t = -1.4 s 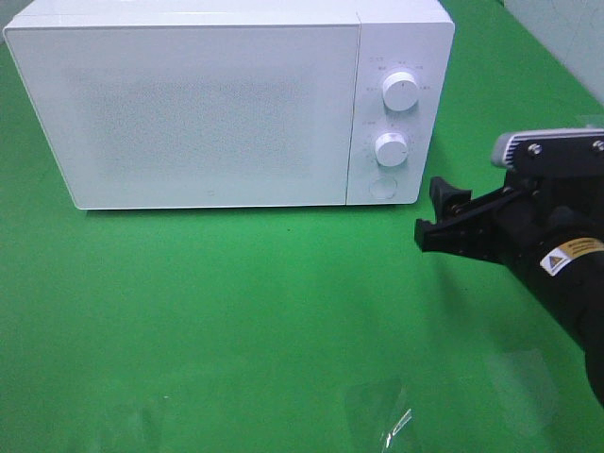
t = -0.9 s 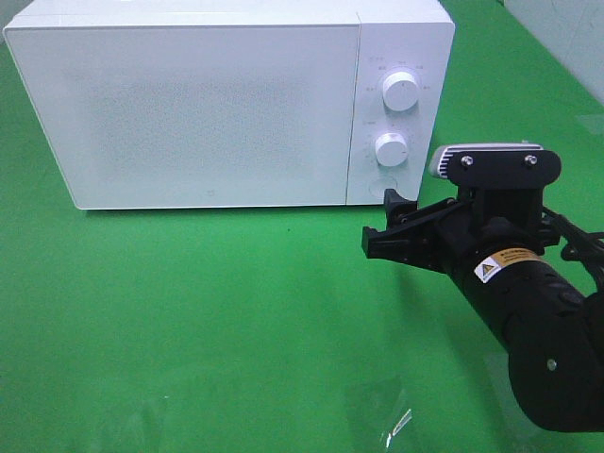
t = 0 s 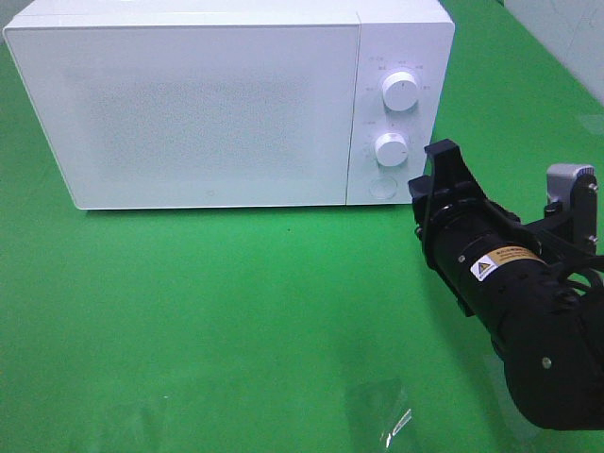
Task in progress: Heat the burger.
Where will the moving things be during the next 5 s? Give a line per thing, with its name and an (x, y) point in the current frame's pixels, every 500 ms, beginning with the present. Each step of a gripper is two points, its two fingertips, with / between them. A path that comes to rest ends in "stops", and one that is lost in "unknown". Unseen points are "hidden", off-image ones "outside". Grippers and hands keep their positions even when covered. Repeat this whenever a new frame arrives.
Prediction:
white microwave door: (192, 115) (192, 115) (192, 115) (192, 115) (192, 115) (192, 115) (192, 115) (181, 127) (154, 157) (126, 186) (109, 205)
right gripper: (412, 183)/(416, 187) (405, 191)/(408, 195) (397, 198)/(399, 203) (388, 199)/(390, 203) (383, 186)/(385, 190) (381, 184)/(383, 189) stops

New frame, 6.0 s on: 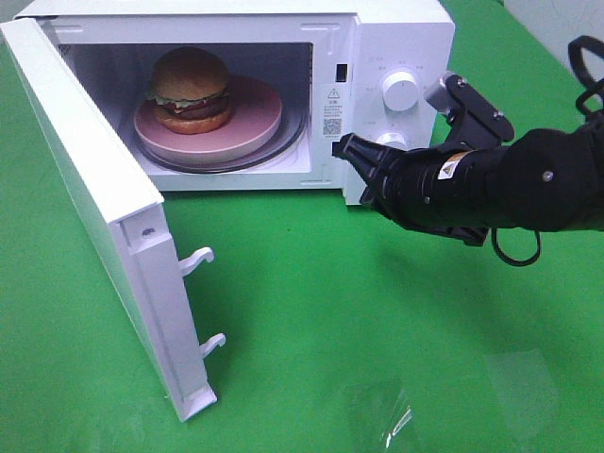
right gripper: (336, 145)/(338, 151) (368, 209)/(367, 216) (408, 211)/(407, 222) (426, 175)/(425, 223) (400, 139)/(402, 232) (339, 123)/(345, 205) (284, 115)/(289, 187) (243, 113)/(245, 179) (224, 116)/(226, 178) (214, 122)/(214, 179) (208, 132)/(206, 175)

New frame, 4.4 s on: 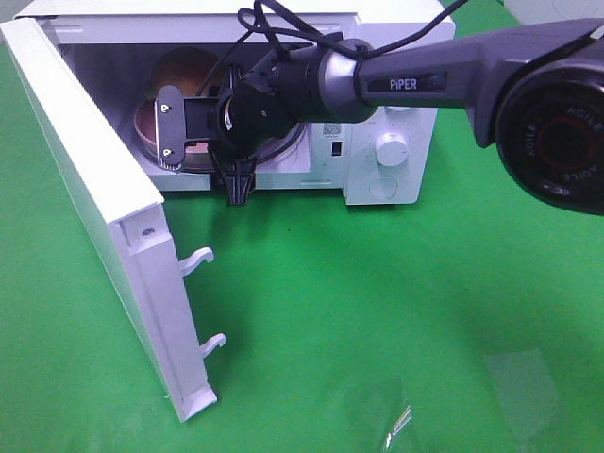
pink plate: (209, 119) (209, 119) (222, 120) (229, 124) (229, 126) (228, 129) (232, 137) (266, 167) (338, 190) (431, 212) (536, 219)
burger: (190, 91) (190, 91) (210, 92) (218, 94) (214, 96) (210, 98) (207, 104) (239, 132) (310, 147) (398, 158) (518, 164)
right gripper: (215, 121)/(215, 179) (208, 127)/(207, 177) (209, 148)/(207, 167) (216, 156)/(216, 166) (222, 160)/(222, 169) (228, 164)/(228, 173) (237, 178)/(237, 188) (272, 214)/(272, 225) (340, 245)/(340, 257) (424, 277)/(427, 299) (521, 276)/(521, 297)

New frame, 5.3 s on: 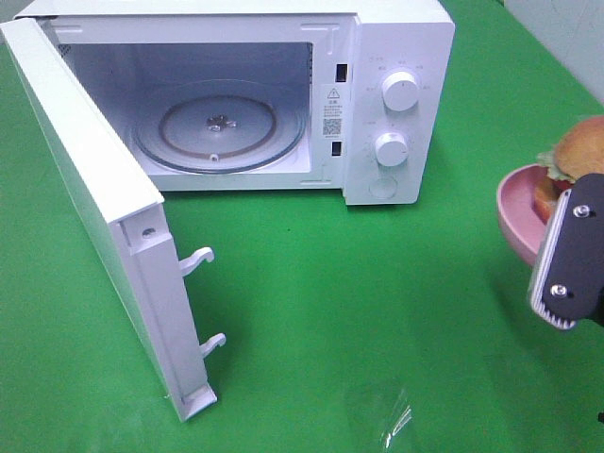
pink plate: (602, 222) hidden hidden hidden hidden (602, 344) stops
right gripper: (590, 269)/(590, 285) (602, 308)/(602, 327) (602, 316)/(602, 335) (578, 324)/(574, 343) (526, 305)/(521, 318) (480, 278)/(475, 285) (496, 275)/(491, 283) (557, 363)/(554, 371) outside outside outside

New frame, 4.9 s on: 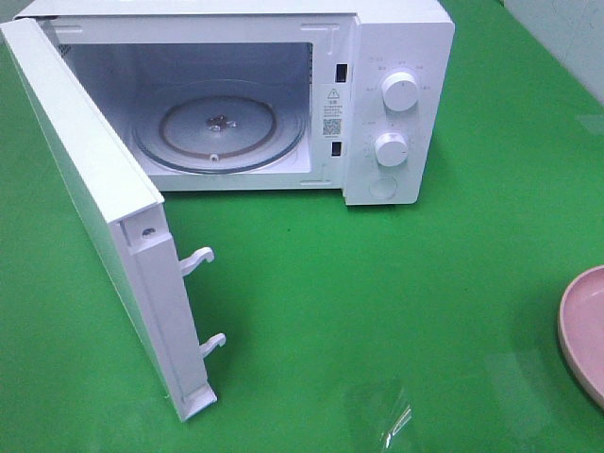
white microwave door: (109, 206) (109, 206) (109, 206) (109, 206) (109, 206) (109, 206) (109, 206) (111, 205) (137, 187) (176, 154) (192, 129)
left gripper: outside outside outside outside outside outside outside outside (88, 158)/(91, 168) (153, 150)/(156, 159) (218, 138)/(221, 146)

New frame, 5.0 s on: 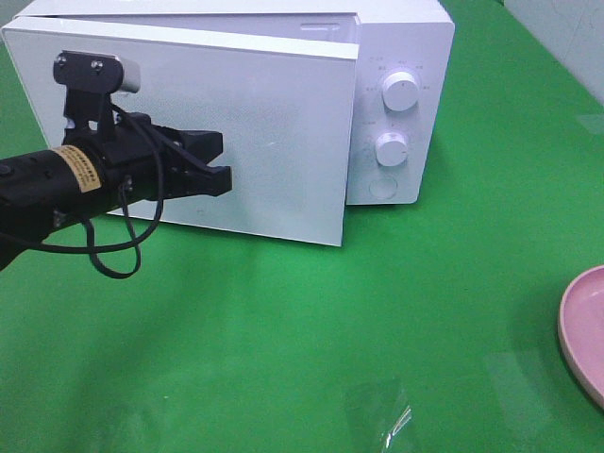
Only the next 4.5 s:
white microwave door: (192, 129) (192, 122) (192, 118) stops
left gripper: (218, 138)/(221, 146) (274, 120)/(277, 127) (302, 106)/(305, 114) (319, 104)/(322, 111) (294, 114)/(310, 127) (222, 186)/(304, 226) (144, 232)/(259, 282) (74, 237)/(176, 273) outside outside

